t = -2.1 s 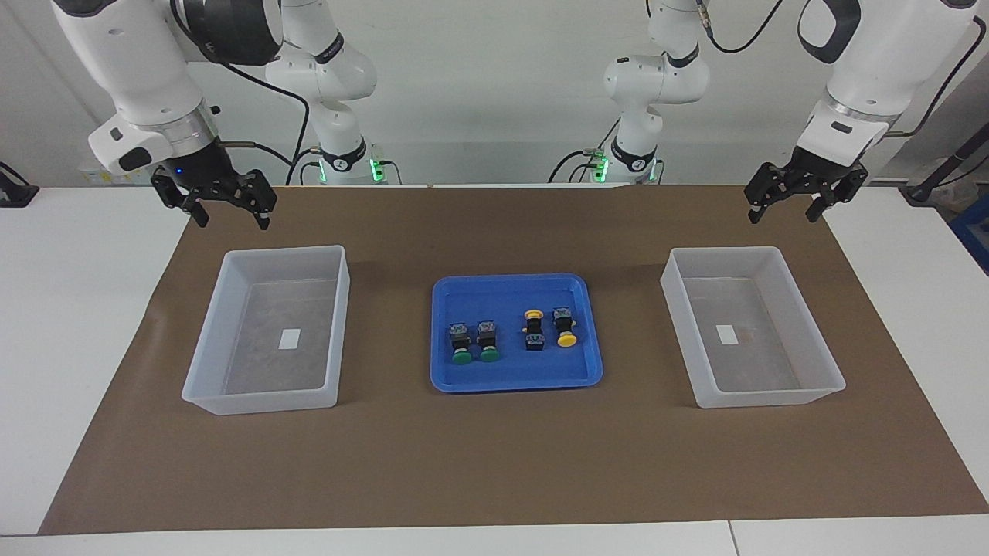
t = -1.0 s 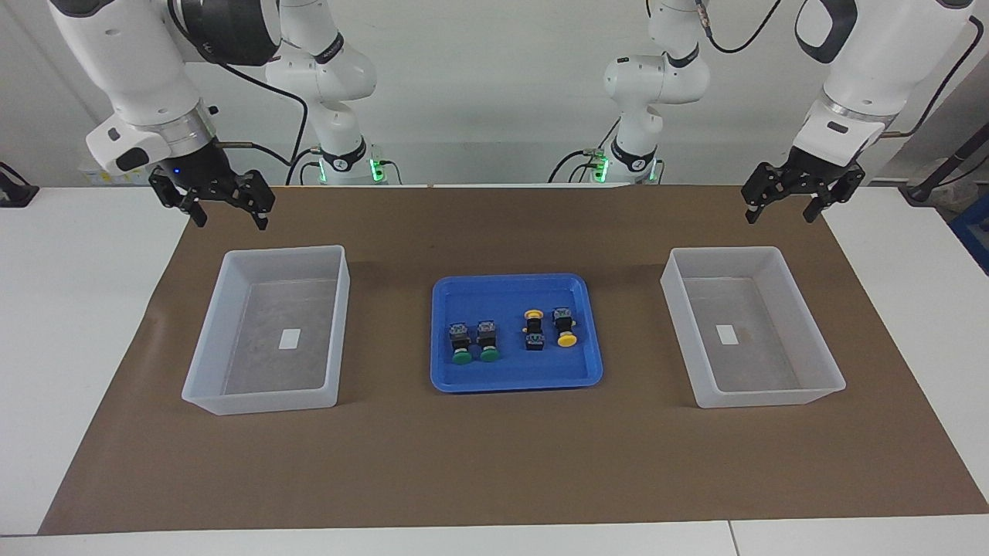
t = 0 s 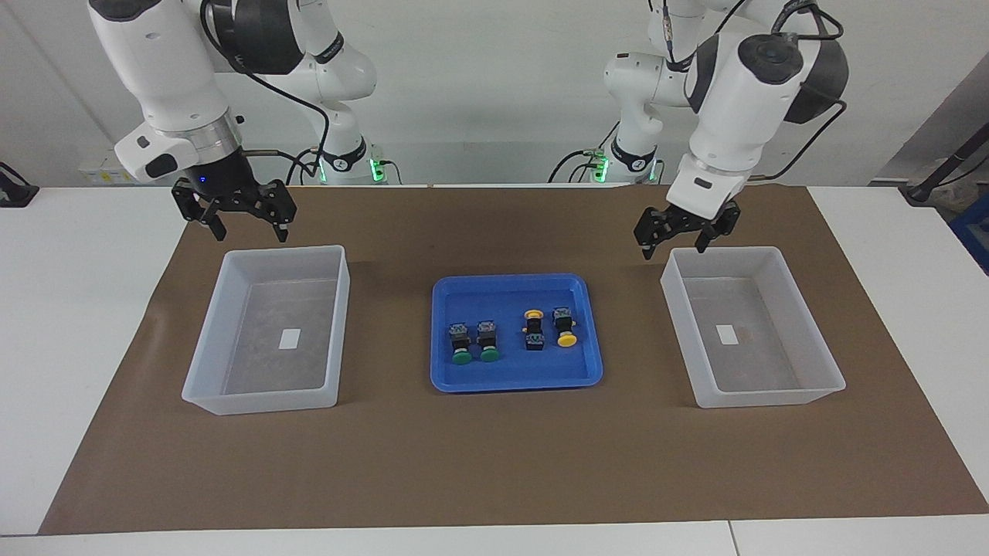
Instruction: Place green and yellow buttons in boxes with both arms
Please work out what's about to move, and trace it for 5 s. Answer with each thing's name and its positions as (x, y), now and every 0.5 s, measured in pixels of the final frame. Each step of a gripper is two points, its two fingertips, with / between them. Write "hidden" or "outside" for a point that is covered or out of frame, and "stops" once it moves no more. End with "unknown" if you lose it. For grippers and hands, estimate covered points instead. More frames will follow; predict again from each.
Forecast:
green button: (460, 343) (460, 343) (460, 343) (460, 343) (460, 343) (460, 343) (460, 343) (460, 343) (460, 343) (452, 344) (415, 341)
yellow button: (566, 327) (566, 327) (566, 327) (566, 327) (566, 327) (566, 327) (566, 329) (566, 331) (583, 333) (639, 335) (725, 337)
robot's left gripper: (648, 256)/(697, 250) (584, 301)/(628, 294) (554, 330)/(595, 323) (547, 339)/(587, 331) (552, 342)/(583, 336) (553, 343)/(581, 338) (556, 345)/(575, 341) (560, 345)/(573, 343) (569, 347)/(583, 344) (637, 347)/(653, 345) (720, 347)/(736, 347)
robot's right gripper: (224, 236)/(282, 238) (294, 254)/(349, 253) (342, 280)/(394, 280) (388, 302)/(437, 302) (416, 319)/(461, 317) (438, 331)/(481, 327) (439, 338)/(481, 335) (449, 341)/(471, 339) (450, 339)/(471, 338) (447, 342)/(465, 340) (406, 336)/(426, 336)

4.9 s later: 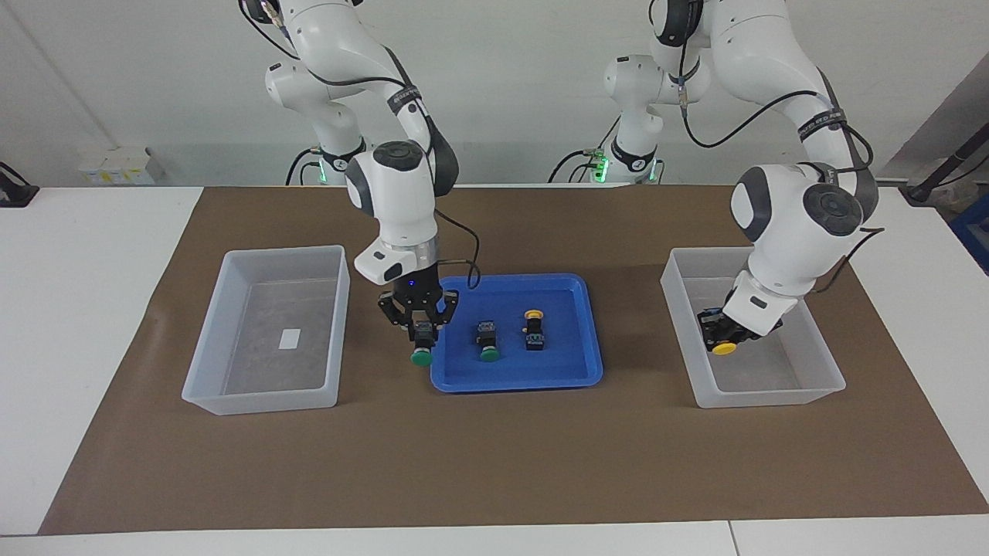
green button: (422, 343) (355, 326) (296, 318) (278, 334) (278, 362) (278, 370) stops
yellow button: (719, 337) (740, 342) (728, 348) stops
robot's left gripper: (714, 347)/(730, 347) (736, 355)/(752, 355) (720, 359)/(735, 360) (718, 359)/(733, 360) (721, 360)/(743, 361) (722, 354)/(768, 357) (701, 342)/(750, 346) (621, 338)/(667, 338) (554, 340)/(595, 340) (530, 339)/(569, 341) (521, 336)/(555, 338)
robot's right gripper: (412, 338)/(432, 338) (352, 321)/(373, 322) (284, 304)/(306, 304) (266, 333)/(287, 332) (269, 360)/(289, 359) (262, 368)/(291, 366) (266, 336)/(316, 333) (335, 303)/(387, 296) (407, 314)/(455, 307) (439, 333)/(485, 327) (447, 342)/(489, 337)

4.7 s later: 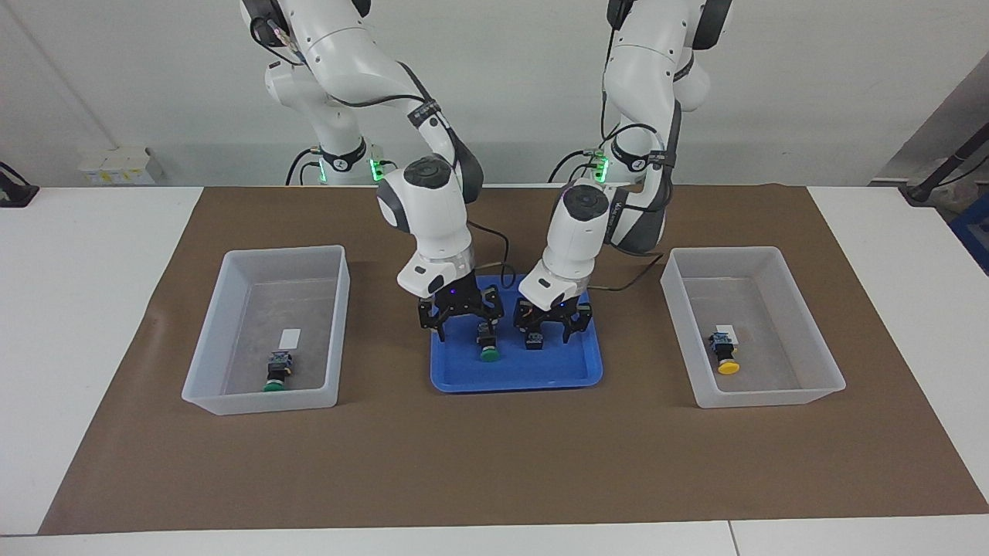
green button: (488, 341) (488, 341) (488, 341) (488, 341) (490, 337) (487, 333) (469, 330) (415, 317) (319, 304) (273, 321) (279, 353)
yellow button: (533, 329) (539, 329) (539, 329) (560, 337) (625, 345) (696, 346) (748, 344) (774, 347) (782, 351) (777, 357) (773, 360)
robot's left gripper: (527, 339)/(563, 341) (519, 334)/(551, 336) (527, 335)/(547, 336) (545, 343)/(565, 343) (597, 352)/(618, 349) (689, 348)/(712, 346) (732, 344)/(755, 344) (763, 348)/(786, 348) (766, 354)/(789, 354) (760, 352)/(803, 352) (747, 338)/(795, 338)
robot's right gripper: (444, 339)/(489, 333) (449, 342)/(490, 337) (459, 346)/(490, 342) (462, 348)/(492, 345) (468, 346)/(499, 343) (473, 342)/(500, 339) (472, 342)/(486, 340) (409, 329)/(425, 328) (299, 309)/(317, 306) (262, 330)/(280, 326) (275, 361)/(291, 358)

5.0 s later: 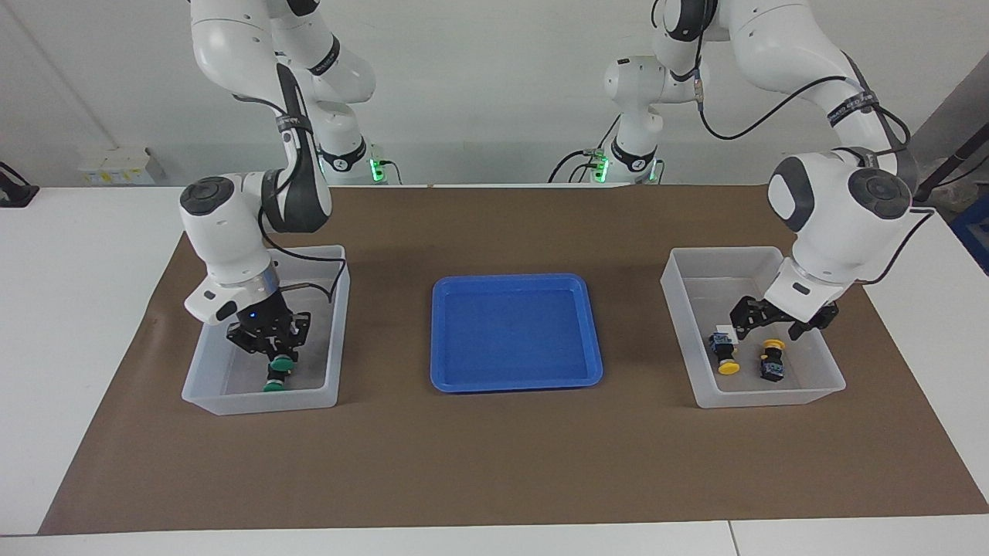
green button: (280, 354) (299, 372) (309, 373) stops
robot's left gripper: (746, 337)/(794, 337) (707, 301)/(757, 301) (693, 260)/(746, 262) (691, 257)/(742, 259) (695, 257)/(746, 258) (707, 261)/(758, 260) stops
robot's right gripper: (275, 361)/(292, 358) (295, 379)/(311, 377) (284, 384)/(321, 380) (254, 362)/(304, 359) (231, 302)/(286, 300) (210, 255)/(269, 255) (227, 247)/(285, 244) (194, 246)/(250, 246) (203, 245)/(261, 244) (223, 230)/(281, 230) (224, 224)/(281, 225)

